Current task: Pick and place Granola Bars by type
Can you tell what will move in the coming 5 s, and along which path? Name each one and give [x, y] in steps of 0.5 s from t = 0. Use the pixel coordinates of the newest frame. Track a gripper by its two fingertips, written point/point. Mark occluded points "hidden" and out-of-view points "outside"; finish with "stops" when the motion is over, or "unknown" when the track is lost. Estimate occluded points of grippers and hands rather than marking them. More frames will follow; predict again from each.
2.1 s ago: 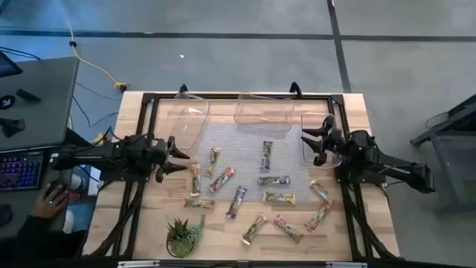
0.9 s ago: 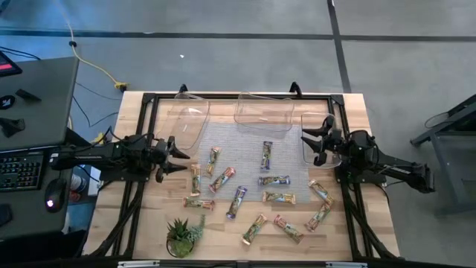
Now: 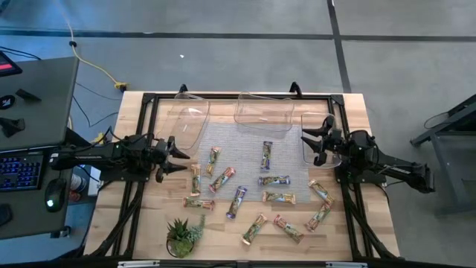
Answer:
robot's left gripper: [190, 160]/[187, 169] [190, 160]/[187, 169] [190, 160]/[187, 169] [190, 160]/[187, 169] [190, 160]/[187, 169] [190, 156]/[188, 165] [190, 149]/[190, 157] [186, 129]/[187, 138] [194, 114]/[198, 124] stops
robot's right gripper: [301, 137]/[302, 131] [301, 137]/[302, 131] [301, 137]/[302, 131] [301, 137]/[302, 131] [301, 137]/[302, 131] [301, 137]/[302, 132] [302, 134]/[303, 130] [323, 122]/[324, 116] [282, 141]/[281, 135] [269, 165]/[268, 159] [273, 181]/[271, 175]

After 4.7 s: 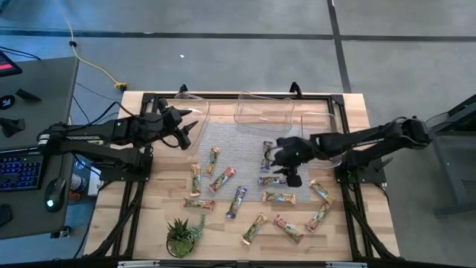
blue granola bar: [274, 180] [274, 180] [274, 180] hidden hidden [283, 171] [302, 154] [321, 137] [308, 140] stops
robot's right gripper: [272, 173]/[271, 167] [272, 179]/[271, 173] [274, 182]/[272, 177] [276, 183]/[275, 177] [275, 181]/[275, 178] [275, 169]/[275, 169] [311, 129]/[311, 128] [318, 132]/[319, 131] [309, 138]/[313, 135] [287, 133]/[289, 128] [265, 158]/[264, 153]

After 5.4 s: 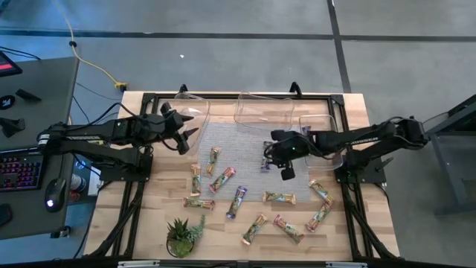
blue granola bar: [266, 156] [266, 156] [266, 156] [266, 156] [266, 155] [266, 155] [264, 153] hidden hidden hidden [319, 144]
robot's right gripper: [265, 162]/[264, 157] [268, 165]/[266, 159] [266, 172]/[261, 162] [269, 167]/[262, 156] [266, 165]/[259, 155] [265, 164]/[261, 157] [260, 162]/[259, 159] [262, 145]/[262, 143] [302, 128]/[302, 125] [309, 134]/[312, 133] [310, 138]/[314, 136]

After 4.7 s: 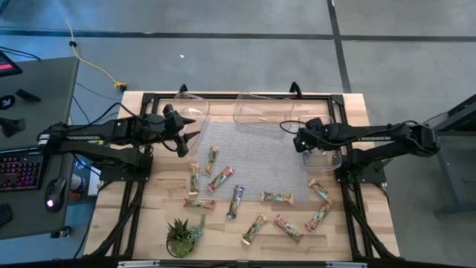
blue granola bar: [235, 202] [235, 202] [235, 202] [235, 202] [235, 202] [235, 202] [235, 202] [235, 202] [236, 202] [238, 186] [275, 148]
robot's right gripper: [310, 136]/[313, 135] [307, 134]/[311, 131] [274, 137]/[275, 131] [251, 169]/[248, 163] [241, 186]/[235, 177] [233, 205]/[225, 197] [235, 208]/[226, 201] [237, 209]/[228, 202] [238, 208]/[232, 204] [233, 195]/[231, 192] [276, 148]/[276, 145]

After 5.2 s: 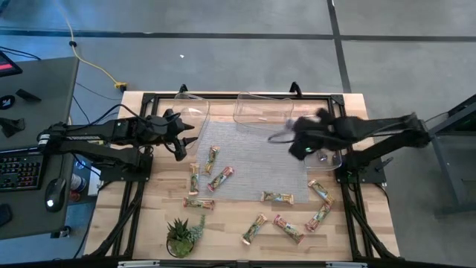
blue granola bar: [297, 130] [315, 124] hidden hidden [314, 144] [315, 148] stops
robot's right gripper: [298, 131]/[300, 128] [312, 126]/[315, 124] [316, 142]/[319, 141] [321, 147]/[324, 146] [316, 142]/[319, 141] [315, 140]/[319, 139] [316, 141]/[322, 137] [291, 141]/[296, 135] [268, 182]/[268, 174] [271, 190]/[271, 182] [275, 200]/[275, 189]

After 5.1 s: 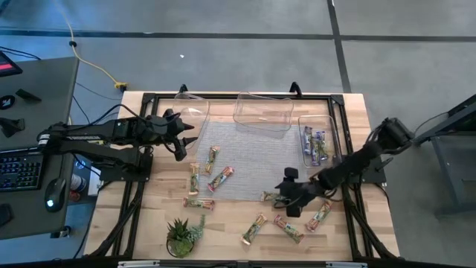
yellow granola bar: [277, 197] [277, 196] [278, 198] [277, 199] [277, 198] [276, 197] [295, 156] [294, 132] [286, 115] [272, 116] [269, 118]
robot's right gripper: [275, 200]/[275, 190] [274, 201]/[274, 191] [271, 198]/[271, 194] [272, 203]/[272, 195] [274, 203]/[274, 193] [271, 202]/[271, 200] [288, 155]/[289, 153] [297, 131]/[298, 130] [277, 112]/[279, 110] [266, 115]/[267, 113] [252, 116]/[255, 110]

